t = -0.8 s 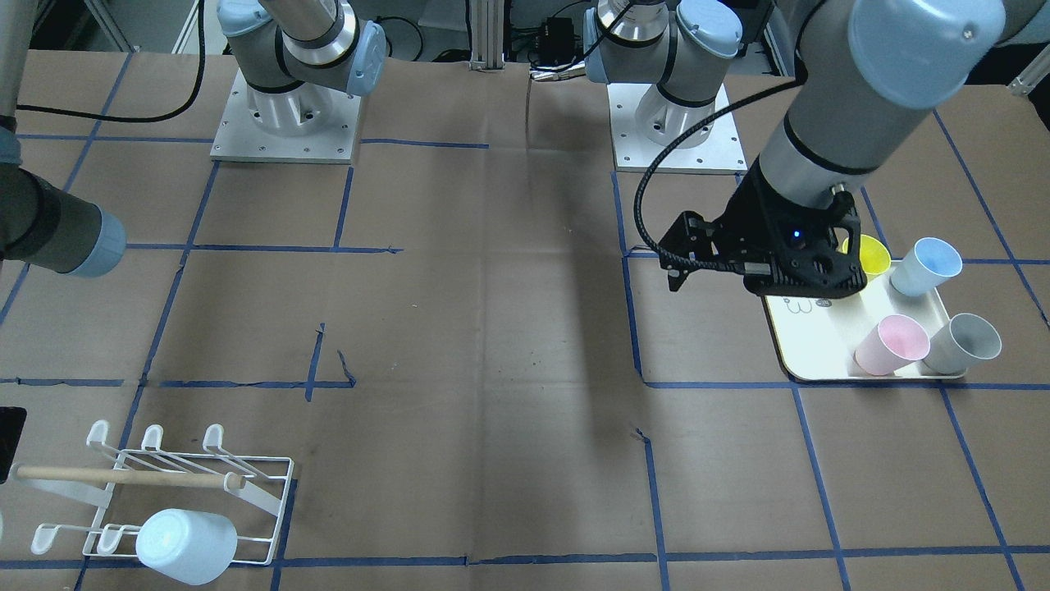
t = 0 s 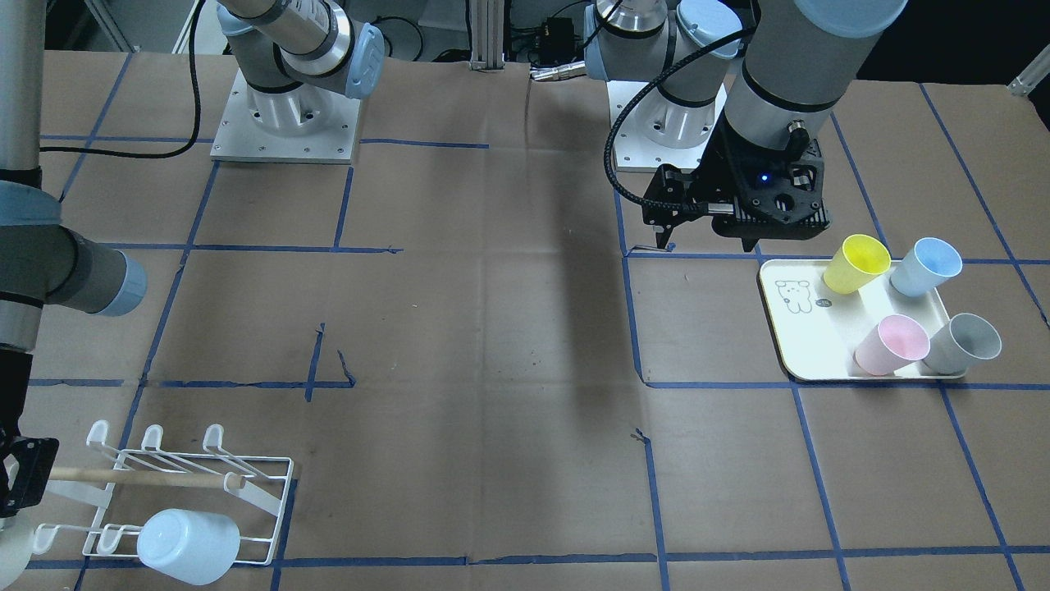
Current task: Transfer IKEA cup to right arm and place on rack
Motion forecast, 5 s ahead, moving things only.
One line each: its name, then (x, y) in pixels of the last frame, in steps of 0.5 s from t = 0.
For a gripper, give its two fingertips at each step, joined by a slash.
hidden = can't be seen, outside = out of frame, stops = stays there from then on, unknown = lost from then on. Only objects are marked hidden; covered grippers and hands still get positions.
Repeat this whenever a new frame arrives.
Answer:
white cup: (3, 550) (29, 551) (55, 553) (68, 551) (71, 547) stops
robot's left gripper: (741, 247)/(663, 244) (750, 251)/(671, 249) (754, 251)/(674, 249) (754, 251)/(675, 249) (755, 252)/(675, 249) (755, 252)/(676, 248) (765, 252)/(686, 249) stops
robot's right gripper: outside (26, 546)/outside (52, 536)/outside (68, 524)/outside (49, 520)/outside (66, 468)/outside (209, 371)/(126, 383) (292, 268)/(215, 272) (305, 184)/(230, 185) (311, 173)/(234, 172) (308, 171)/(230, 170)

